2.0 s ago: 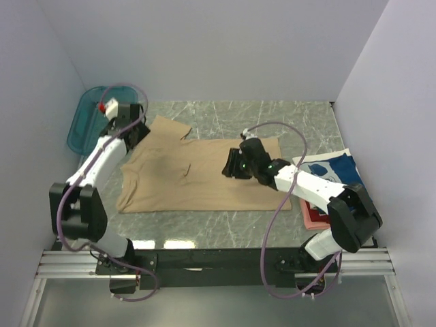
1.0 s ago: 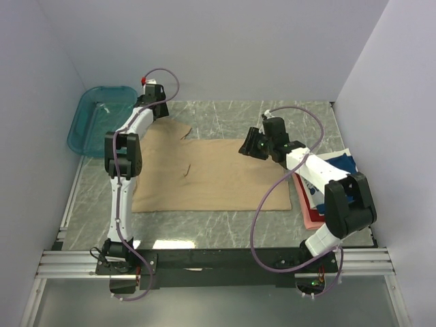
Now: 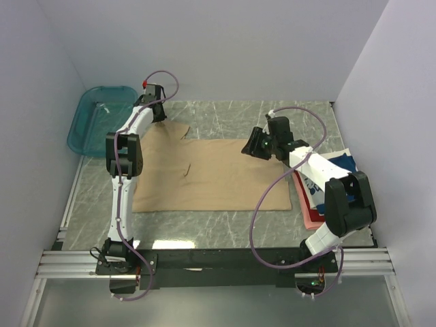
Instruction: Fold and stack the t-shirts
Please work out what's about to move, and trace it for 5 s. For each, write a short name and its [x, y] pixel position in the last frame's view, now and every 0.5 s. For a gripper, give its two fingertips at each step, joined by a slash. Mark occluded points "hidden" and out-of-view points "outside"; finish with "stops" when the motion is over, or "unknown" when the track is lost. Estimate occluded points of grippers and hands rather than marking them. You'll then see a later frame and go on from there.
robot's left gripper: [159, 119]/[160, 118] [161, 120]/[161, 120] [164, 115]/[164, 115] [166, 117]/[167, 117] [167, 116]/[167, 116] [167, 117]/[167, 116] [166, 106]/[166, 106] [161, 98]/[161, 97] stops
robot's right gripper: [242, 151]/[252, 154] [268, 144]/[276, 149] [273, 134]/[281, 140] [275, 133]/[282, 138] [277, 137]/[280, 139] [278, 138]/[278, 138] [280, 133]/[280, 133] [284, 128]/[284, 129] [280, 135]/[284, 139] [278, 135]/[282, 139] [277, 138]/[277, 138]

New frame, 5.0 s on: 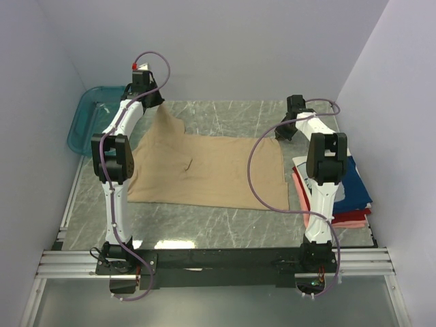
tan t-shirt: [200, 166] [200, 164] [200, 161] [200, 167] [201, 173] stops
robot's left gripper: [162, 99]/[162, 99] [160, 96]/[160, 96] [155, 94]/[155, 94] [147, 119]/[148, 118] [142, 146]/[142, 146] [138, 151]/[138, 151] [141, 164]/[141, 164] [142, 166]/[142, 166] [143, 179]/[148, 173] [141, 180]/[145, 174] [137, 184]/[142, 176]
robot's right gripper: [277, 138]/[277, 138] [281, 129]/[281, 129] [285, 136]/[285, 136] [286, 149]/[286, 149] [287, 160]/[287, 160] [288, 165]/[288, 165] [287, 170]/[288, 170] [283, 164]/[290, 169] [251, 164]/[258, 167] [183, 145]/[191, 144] [160, 154]/[170, 151]

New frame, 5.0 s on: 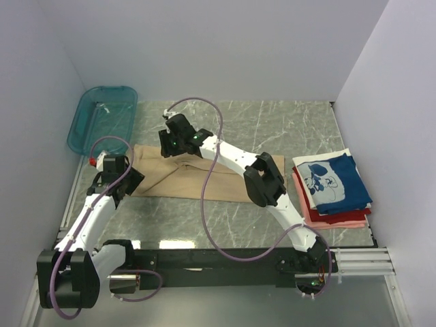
robot's left gripper: [137, 183]/[143, 176] [138, 187]/[143, 179] [138, 188]/[144, 181] [139, 187]/[144, 180] [139, 187]/[144, 180] [140, 189]/[145, 182] [141, 185]/[146, 178] [142, 175]/[146, 169] [152, 173]/[155, 169] [159, 180]/[161, 176] [159, 173]/[161, 169]
robot's right gripper: [161, 154]/[170, 151] [157, 160]/[167, 157] [157, 158]/[165, 156] [157, 158]/[166, 156] [160, 162]/[168, 160] [165, 163]/[168, 162] [166, 157]/[168, 157] [178, 174]/[179, 173] [180, 177]/[184, 176] [211, 161]/[222, 161] [250, 169]/[261, 170]

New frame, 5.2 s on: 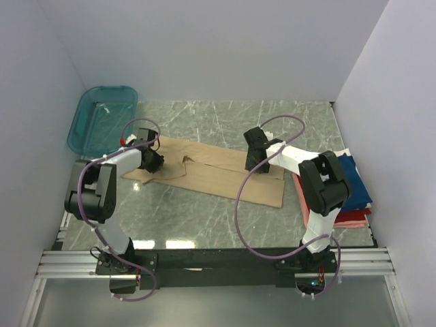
robot's left gripper: [158, 168]/[161, 165] [160, 148]/[163, 145] [185, 129]/[193, 123] [191, 120]/[201, 110] [162, 166]/[169, 157] [154, 213]/[163, 204] [159, 224]/[167, 216] [171, 234]/[178, 228] [179, 241]/[184, 238] [184, 246]/[184, 246] [183, 202]/[183, 202]
robot's right gripper: [251, 170]/[261, 172] [232, 196]/[241, 198] [191, 223]/[201, 223] [192, 214]/[202, 214] [225, 222]/[235, 222] [219, 233]/[230, 233] [224, 236]/[224, 236] [239, 232]/[239, 232] [240, 237]/[240, 237] [240, 240]/[240, 240] [229, 206]/[229, 206]

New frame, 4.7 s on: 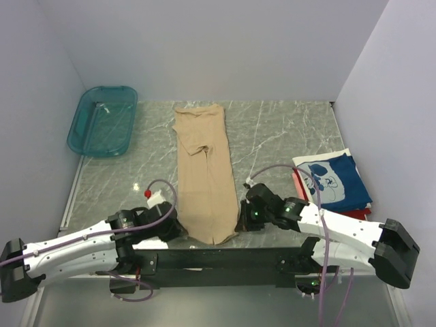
tan t-shirt: [205, 174] [205, 160] [204, 153] [204, 150] [204, 150] [204, 150] [205, 153] [209, 176] [211, 191] stops
robot's left gripper: [186, 231]/[186, 231] [184, 182]/[184, 182] [186, 159]/[186, 159] [184, 154]/[184, 154] [176, 150]/[184, 143] [194, 155]/[195, 154] [197, 164]/[197, 164] [199, 195]/[199, 195] [191, 208]/[192, 207] [188, 198]/[189, 198] [185, 198]/[186, 198]
robot's right gripper: [236, 230]/[236, 230] [225, 181]/[225, 181] [228, 160]/[228, 160] [227, 154]/[227, 154] [225, 148]/[235, 151] [214, 150]/[224, 152] [218, 160]/[227, 161] [226, 187]/[235, 188] [229, 211]/[238, 212] [233, 199]/[241, 200] [234, 197]/[242, 198]

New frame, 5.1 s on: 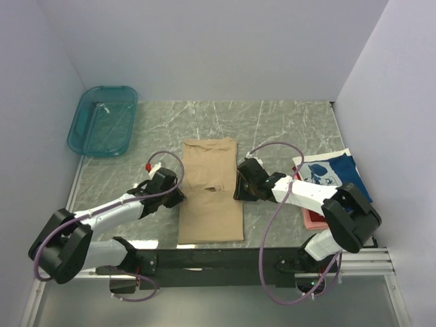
robot's left gripper: [184, 197]/[185, 196] [181, 149]/[183, 148] [183, 137]/[186, 135] [181, 140]/[186, 138] [186, 139]/[187, 139] [187, 136]/[187, 136] [181, 134]/[189, 130] [182, 145]/[190, 140] [201, 174]/[208, 171] [188, 183]/[196, 177] [173, 217]/[180, 210]
robot's right gripper: [234, 197]/[242, 197] [230, 146]/[238, 148] [228, 140]/[236, 141] [228, 142]/[237, 143] [228, 141]/[237, 142] [232, 142]/[240, 143] [232, 142]/[240, 143] [236, 143]/[237, 144] [239, 142]/[240, 142] [240, 138]/[249, 140] [242, 205]/[249, 207]

